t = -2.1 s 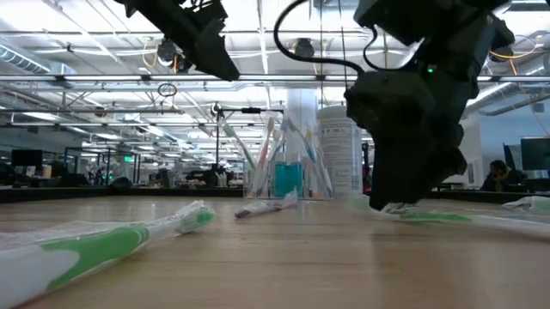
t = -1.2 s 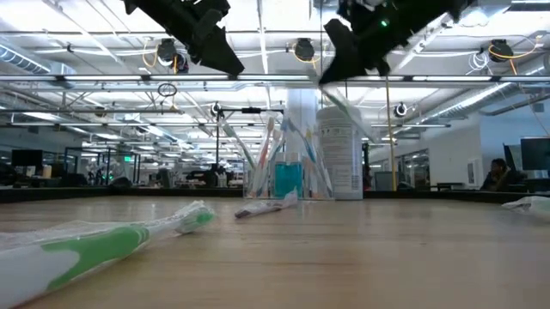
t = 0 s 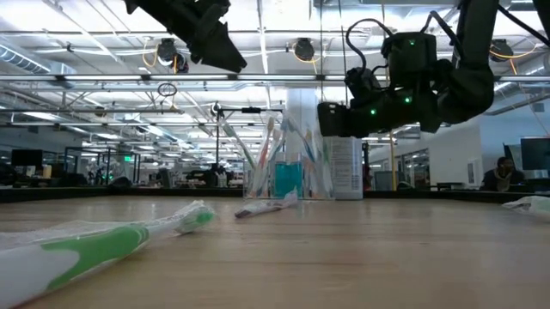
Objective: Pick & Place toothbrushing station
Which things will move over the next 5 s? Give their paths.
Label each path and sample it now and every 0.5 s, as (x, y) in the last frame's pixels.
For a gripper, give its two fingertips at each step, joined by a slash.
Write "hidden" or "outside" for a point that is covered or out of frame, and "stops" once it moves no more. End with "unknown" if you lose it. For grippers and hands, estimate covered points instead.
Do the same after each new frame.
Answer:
green and white wrapped toothbrush: (326, 148) (324, 155) (321, 157) stops
purple wrapped toothbrush: (267, 206) (267, 206) (267, 206) (267, 206) (267, 206) (258, 202) (244, 196) (240, 156) (257, 107) (269, 120) (265, 133)
robot's left gripper: (241, 71)/(245, 66) (242, 70)/(248, 61) (241, 68)/(245, 55) (268, 149)/(281, 137) (280, 191)/(297, 181) (281, 190)/(298, 182) (280, 203)/(291, 199) (287, 151)/(288, 151) (272, 55)/(272, 54) (279, 97)/(280, 97) (273, 85)/(273, 85)
robot's right gripper: (326, 128)/(326, 128) (326, 135)/(330, 135) (326, 106)/(335, 102) (335, 75)/(343, 74) (335, 82)/(343, 81) (337, 95)/(345, 94) (338, 98)/(345, 98) (342, 107)/(348, 106) (344, 111)/(349, 108) stops

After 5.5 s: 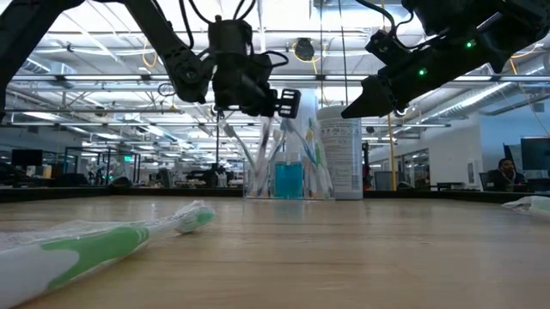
purple wrapped toothbrush: (262, 146) (252, 151) stops
pale green wrapped toothbrush: (533, 205) (533, 205) (533, 205) (533, 205) (533, 205) (533, 205) (533, 205) (533, 205) (533, 205) (533, 205) (519, 209)
robot's left gripper: (273, 107)/(274, 107) (244, 105)/(245, 106) (254, 110)/(255, 110) (250, 115)/(253, 118) (248, 113)/(255, 120) (247, 72)/(254, 79) (245, 79)/(250, 78) (245, 87)/(250, 85) (246, 87)/(251, 86) (224, 90)/(228, 91) (204, 67)/(210, 68)
robot's right gripper: (345, 114)/(350, 111) (345, 114)/(350, 111) (345, 113)/(350, 111) (339, 114)/(343, 113) (339, 116)/(346, 117) (342, 101)/(347, 105) (336, 73)/(336, 85) outside outside outside (471, 120)/(472, 121)

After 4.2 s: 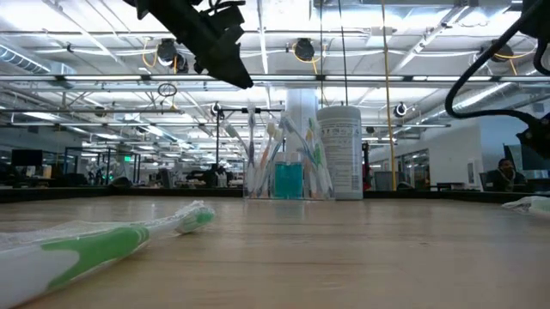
orange wrapped toothbrush: hidden hidden (389, 103) (323, 113) (327, 144) stops
green and white wrapped toothbrush: (93, 249) (93, 249) (93, 249) (93, 249) (93, 249) (93, 249) (93, 249) (104, 243) (131, 228) (154, 190) (217, 124)
pale green wrapped toothbrush: (533, 205) (533, 205) (510, 211) stops
robot's left gripper: (247, 87)/(252, 85) (211, 76)/(215, 78) (205, 67)/(209, 68) (204, 68)/(209, 69) (206, 72)/(211, 72) (193, 88)/(197, 79) (180, 107)/(190, 89) (138, 231)/(154, 215) (159, 244)/(166, 241) (225, 139)/(225, 139) (236, 67)/(237, 67)
robot's right gripper: outside outside (385, 68)/(385, 68) (322, 85)/(323, 86) (323, 129)/(325, 129) (321, 133)/(327, 132) (326, 74)/(334, 78) (324, 63)/(331, 71) (327, 52)/(332, 62) stops

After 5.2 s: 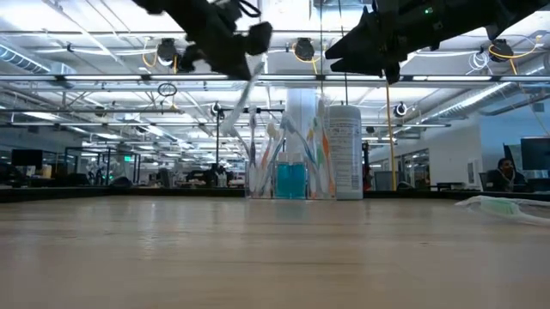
green and white wrapped toothbrush: (242, 98) (250, 117) (257, 136) (262, 149) (264, 152) stops
pale green wrapped toothbrush: (510, 210) (510, 210) (510, 210) (510, 210) (510, 210) (510, 210) (510, 210) (504, 203) (492, 191) (376, 124) (296, 93)
robot's left gripper: (248, 77)/(248, 77) (273, 98)/(273, 98) (263, 115)/(263, 115) (258, 140)/(258, 140) (269, 142)/(269, 142) (264, 145)/(271, 148) (244, 108)/(253, 110) (245, 115)/(254, 116) (235, 95)/(242, 97) (219, 55)/(226, 56) (214, 63)/(220, 65)
robot's right gripper: (328, 57)/(333, 67) (328, 57)/(333, 67) (328, 58)/(333, 68) (330, 64)/(336, 74) (328, 66)/(330, 76) (324, 11)/(322, 28) (427, 102)/(432, 118) (540, 206)/(546, 209) (531, 215)/(531, 215) (317, 32)/(317, 32) (288, 80)/(288, 80)

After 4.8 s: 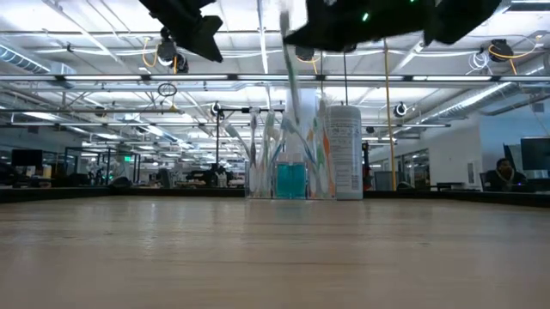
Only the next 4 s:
pale green wrapped toothbrush: (291, 76) (303, 118) (314, 148) (313, 149) stops
robot's left gripper: (216, 59)/(223, 61) (211, 66)/(217, 68) (212, 67)/(218, 68) (214, 67)/(219, 68) (181, 52)/(186, 50) (147, 31)/(144, 24) (131, 34)/(120, 27) (137, 54)/(126, 49) (137, 55)/(126, 50)
robot's right gripper: (288, 40)/(288, 40) (299, 97)/(299, 97) (313, 132)/(313, 132) (313, 137)/(318, 135) (350, 96)/(356, 94) (402, 26)/(394, 36) (438, 35)/(427, 45) (443, 77)/(433, 85) (444, 88)/(434, 95)

